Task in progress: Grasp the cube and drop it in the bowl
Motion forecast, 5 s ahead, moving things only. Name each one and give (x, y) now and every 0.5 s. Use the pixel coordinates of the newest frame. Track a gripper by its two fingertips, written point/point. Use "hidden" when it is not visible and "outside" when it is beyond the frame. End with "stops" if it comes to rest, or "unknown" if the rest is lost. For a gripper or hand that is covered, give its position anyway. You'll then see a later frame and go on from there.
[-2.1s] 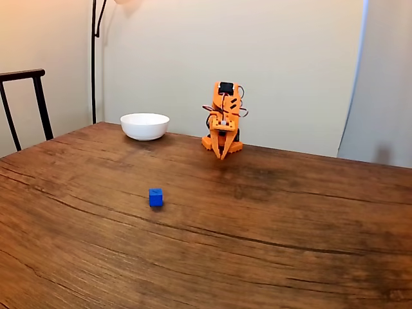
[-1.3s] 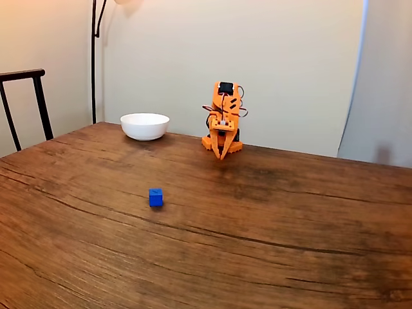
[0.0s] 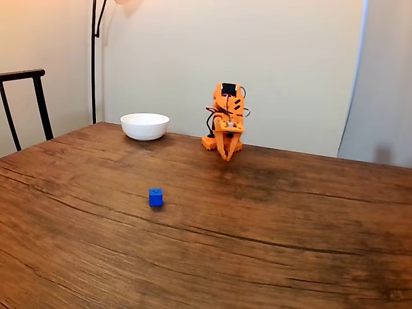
gripper: (229, 155)/(229, 155) (219, 146)/(219, 146) (204, 116)/(204, 116) (194, 100)/(194, 100) (177, 108)/(177, 108) (169, 134)/(169, 134) (167, 152)/(144, 150) (178, 169)/(142, 163) (175, 196)/(138, 190) (175, 201)/(145, 194) (176, 201)/(149, 192)

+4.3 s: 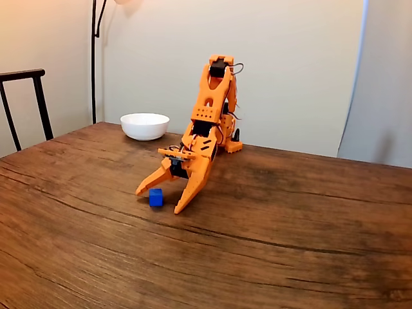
blue cube: (156, 198) (157, 198) (158, 198) (161, 199) (165, 199) (166, 200) (158, 176) (144, 116) (149, 85) (153, 82) (149, 97)
gripper: (175, 200)/(137, 193) (176, 199)/(150, 191) (174, 201)/(148, 192) (171, 201)/(156, 195) (172, 201)/(162, 197) (171, 200)/(162, 197) (161, 164)/(152, 163) (144, 96)/(137, 98) (146, 70)/(142, 72) (147, 68)/(147, 70) (147, 84)/(150, 86)

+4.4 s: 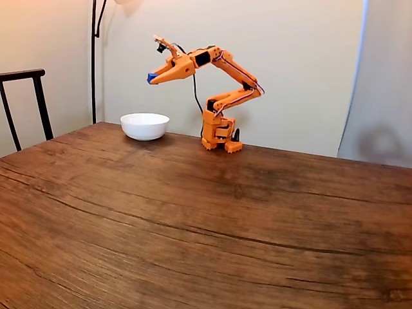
blue cube: (153, 79) (150, 94) (147, 110) (144, 126) hidden hidden hidden hidden hidden hidden hidden
gripper: (147, 66)/(146, 69) (146, 80)/(148, 82) (146, 99)/(150, 101) (147, 103)/(154, 107) (143, 92)/(146, 95) (163, 88)/(160, 89) (195, 92)/(195, 92) (208, 104)/(208, 104) (207, 139)/(207, 139) (209, 153)/(209, 153) (210, 153)/(210, 153)

